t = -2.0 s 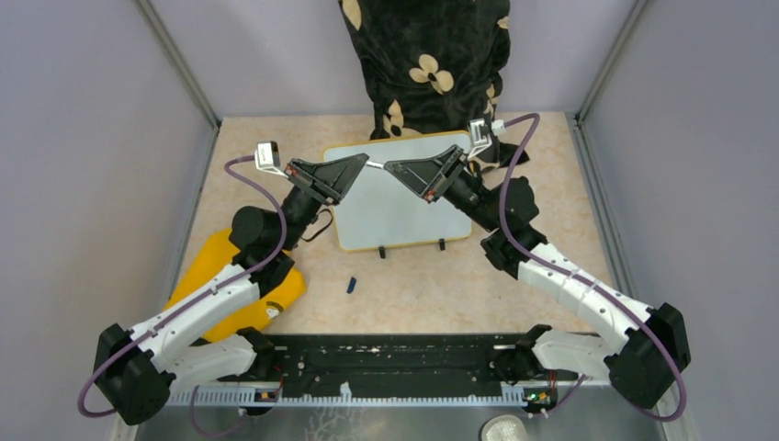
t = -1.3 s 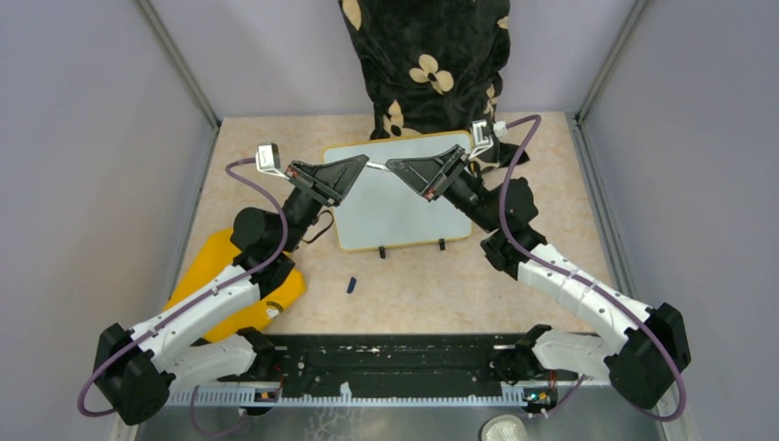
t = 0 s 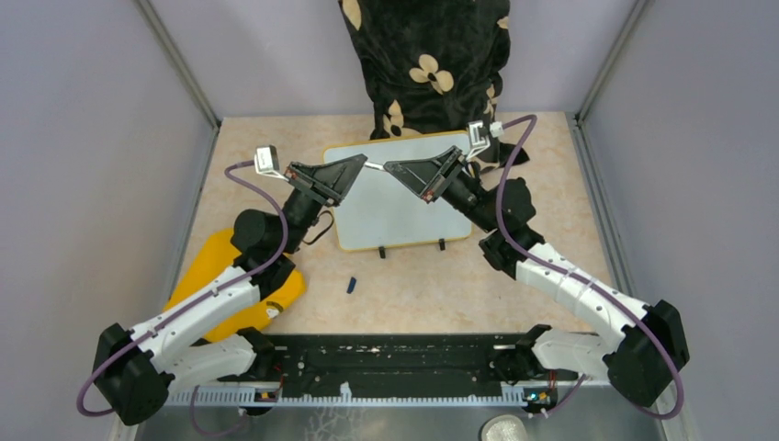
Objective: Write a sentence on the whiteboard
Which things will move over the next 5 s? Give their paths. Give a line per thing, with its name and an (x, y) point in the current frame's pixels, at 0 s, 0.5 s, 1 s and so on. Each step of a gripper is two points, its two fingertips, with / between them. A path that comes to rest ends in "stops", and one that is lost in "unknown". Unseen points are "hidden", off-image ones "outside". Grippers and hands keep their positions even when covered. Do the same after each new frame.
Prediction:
white marker pen: (383, 167) (400, 171) (428, 180) (433, 186) (431, 192) (427, 199) stops
robot's left gripper: (364, 155)/(363, 155) (344, 182)/(354, 179) (321, 189)/(356, 195) (298, 188)/(336, 189) (286, 184)/(316, 177) (301, 186)/(327, 182) (306, 192)/(326, 188) (323, 196)/(337, 193) (316, 185)/(332, 184) (322, 190)/(337, 195) (337, 199)/(342, 206)
robot's right gripper: (386, 162)/(387, 162) (411, 167)/(413, 167) (433, 175)/(436, 174) (430, 180)/(433, 179) (426, 187)/(429, 186) (422, 194)/(425, 193) stops

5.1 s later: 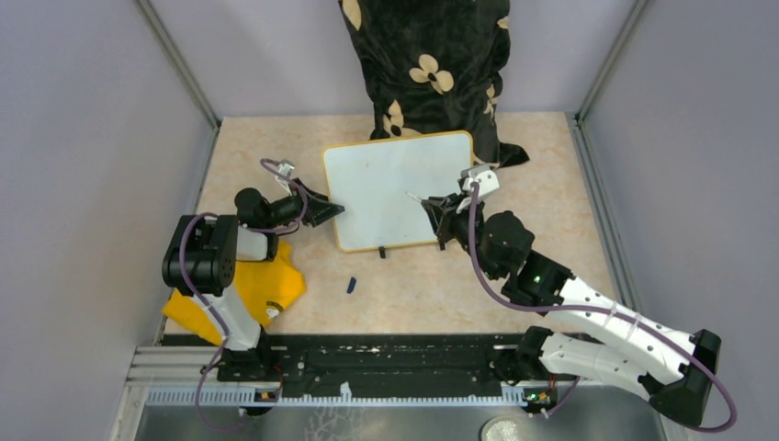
white marker pen: (424, 202) (415, 209) (411, 212) (408, 213) (401, 204) (392, 196) (378, 193) (375, 197) (371, 206) (360, 198) (353, 198)
robot's right gripper: (425, 199)/(428, 198) (414, 205)/(417, 204) (407, 208)/(409, 207) (406, 209)/(408, 207) (401, 206)/(404, 205) (388, 189)/(391, 187) (373, 186)/(376, 184) (375, 184)/(378, 183) (372, 190)/(375, 188) (362, 180)/(365, 179) (359, 184)/(362, 183)

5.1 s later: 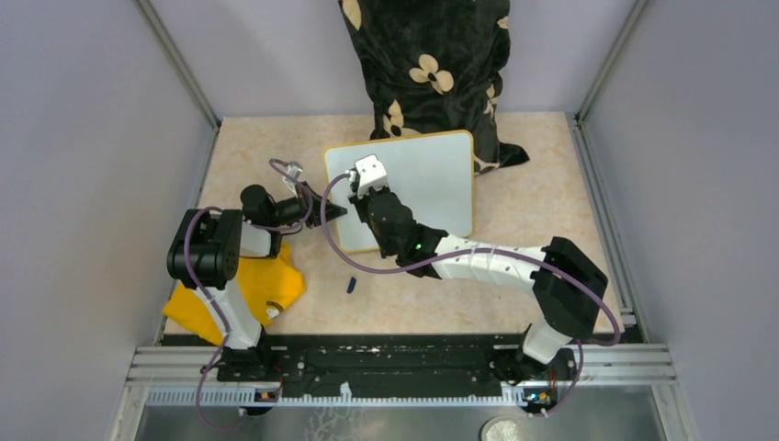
white marker pen: (352, 199) (352, 198) (350, 198) (347, 199) (347, 199) (349, 200) (351, 202) (351, 205) (355, 208) (375, 201) (373, 202)
robot's right gripper: (359, 185)/(362, 184) (361, 184)/(364, 183) (359, 184)/(362, 183) (355, 184)/(358, 183) (356, 187)/(359, 186) (361, 190)/(363, 188) (363, 192)/(366, 191) (359, 196)/(361, 194) (355, 198)/(358, 197) (377, 187)/(380, 185) (375, 190)/(378, 188)

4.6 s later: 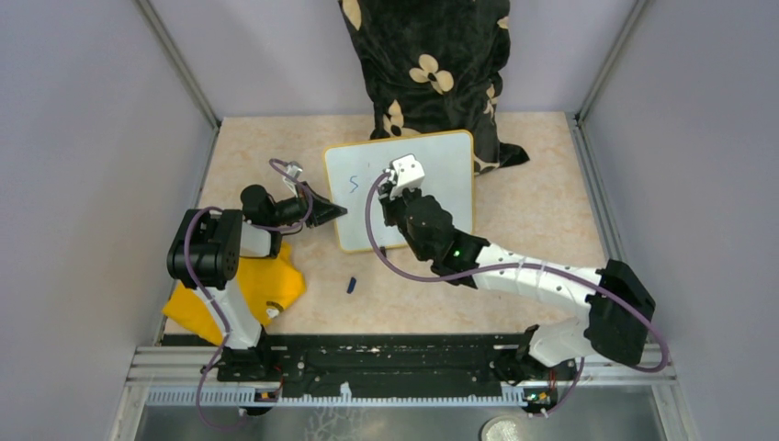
white marker pen: (382, 199) (370, 203) (363, 200) (364, 197) (364, 198) (366, 198) (367, 198) (368, 197) stops
robot's right gripper: (381, 186)/(384, 185) (372, 191)/(374, 189) (365, 189)/(368, 187) (369, 186)/(372, 184) (368, 186)/(371, 185) (370, 191)/(373, 190) (370, 192)/(373, 191) (371, 187)/(374, 186) (372, 185)/(375, 184) (373, 186)/(376, 186) (376, 190)/(379, 189)

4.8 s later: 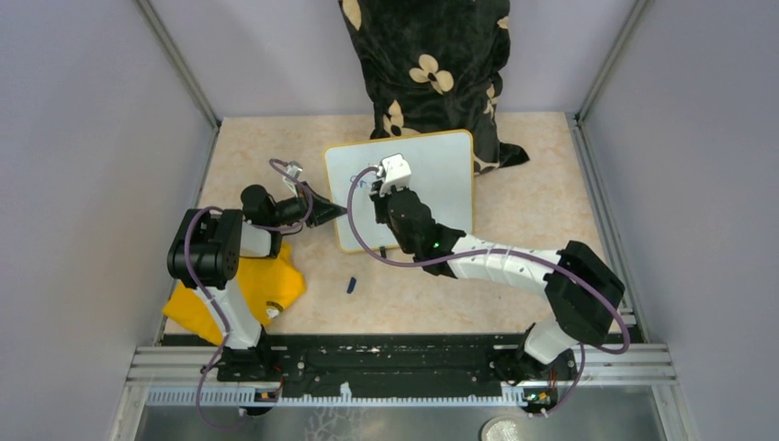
white marker pen: (374, 197) (375, 199) (376, 198) (377, 196) (379, 193) (382, 191) (387, 192) (391, 196) (393, 195) (394, 192) (396, 189)
robot's right gripper: (376, 188)/(378, 187) (377, 191)/(379, 190) (377, 190)/(379, 189) (377, 187)/(380, 186) (379, 185)/(382, 184) (380, 182)/(383, 181) (388, 182)/(391, 182) (391, 189)/(394, 189) (399, 182)/(402, 181) stops

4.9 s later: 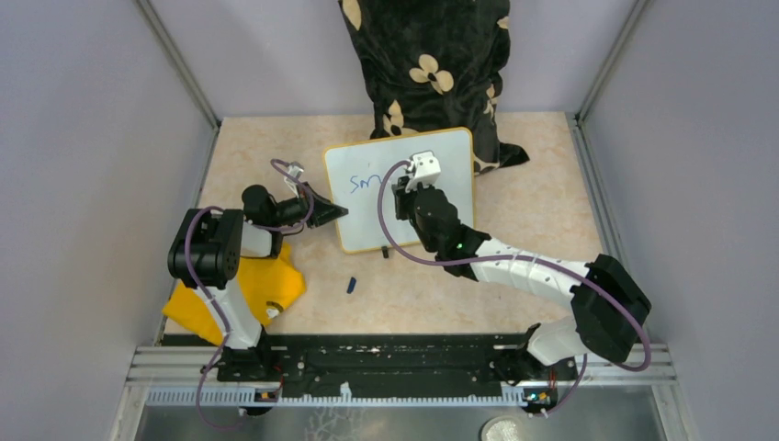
white marker pen: (396, 189) (396, 187) (396, 185) (397, 188) (402, 183) (406, 178) (403, 172) (404, 172) (409, 183) (414, 191) (415, 189)
robot's right gripper: (396, 184)/(398, 184) (395, 181)/(398, 181) (395, 181)/(398, 181) (397, 185)/(399, 184) (400, 183)/(403, 183) (403, 173)/(406, 172) (402, 168)/(404, 167) (402, 168)/(405, 167) (407, 181)/(410, 181) (412, 188)/(415, 188) (415, 187)/(418, 187)

